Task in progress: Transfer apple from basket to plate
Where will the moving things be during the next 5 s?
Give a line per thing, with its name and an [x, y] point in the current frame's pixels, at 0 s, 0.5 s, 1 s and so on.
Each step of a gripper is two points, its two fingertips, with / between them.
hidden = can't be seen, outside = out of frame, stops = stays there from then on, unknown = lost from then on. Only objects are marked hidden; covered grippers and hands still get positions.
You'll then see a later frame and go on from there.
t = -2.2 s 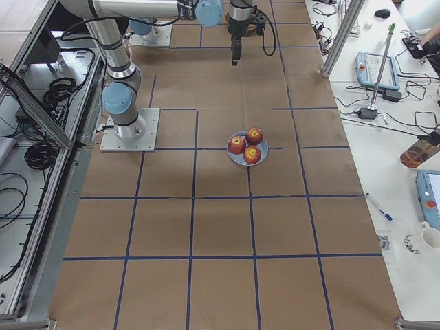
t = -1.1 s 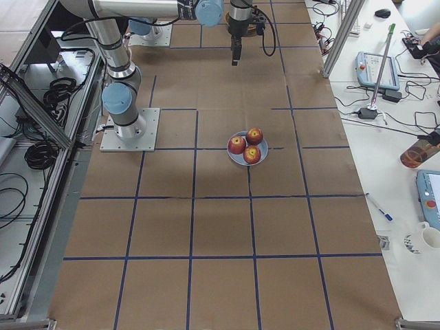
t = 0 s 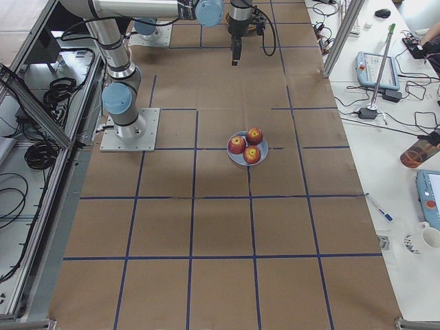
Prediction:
robot's left gripper: outside outside/[242, 3] [247, 7]/[240, 14] [244, 14]/[237, 20] [244, 17]/[237, 23] [245, 20]/[239, 25] [246, 18]/[242, 22] [248, 23]/[246, 28] [249, 47]/[248, 53] [248, 65]/[246, 71] [246, 68]/[244, 74]

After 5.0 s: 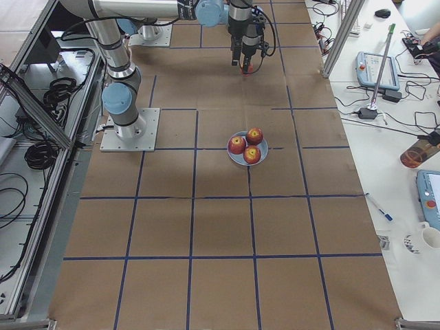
red-yellow apple: [247, 69] [246, 70] [246, 71] [245, 72] [245, 72] [245, 72] [245, 72] [246, 71] [247, 71] [248, 70] [253, 76]
robot's left gripper: [246, 68]/[245, 74] [246, 67]/[244, 74] [247, 63]/[244, 73] [251, 32]/[249, 42] outside/[237, 2] outside outside outside/[229, 0] stops
robot's right gripper: [233, 51]/[234, 65] [234, 52]/[235, 65] [238, 51]/[239, 64] [239, 49]/[240, 63] [245, 46]/[245, 59] [251, 45]/[250, 57] [252, 53]/[252, 64] [250, 64]/[250, 75] [248, 68]/[248, 78] [250, 69]/[250, 75] [256, 67]/[256, 73]

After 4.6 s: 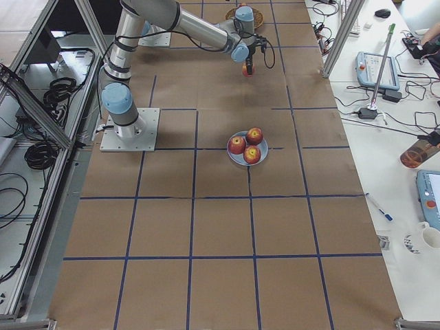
red-yellow apple: [248, 70] [254, 76] [257, 91] [255, 119] [251, 134] stops
robot's right gripper: [250, 69]/[250, 75] [256, 68]/[257, 74] [260, 90]/[263, 97] [255, 120]/[260, 129] [251, 132]/[255, 140] [249, 134]/[254, 142] [249, 133]/[254, 144] [254, 123]/[262, 138] [256, 91]/[262, 106] [242, 57]/[243, 71] [237, 48]/[237, 61]

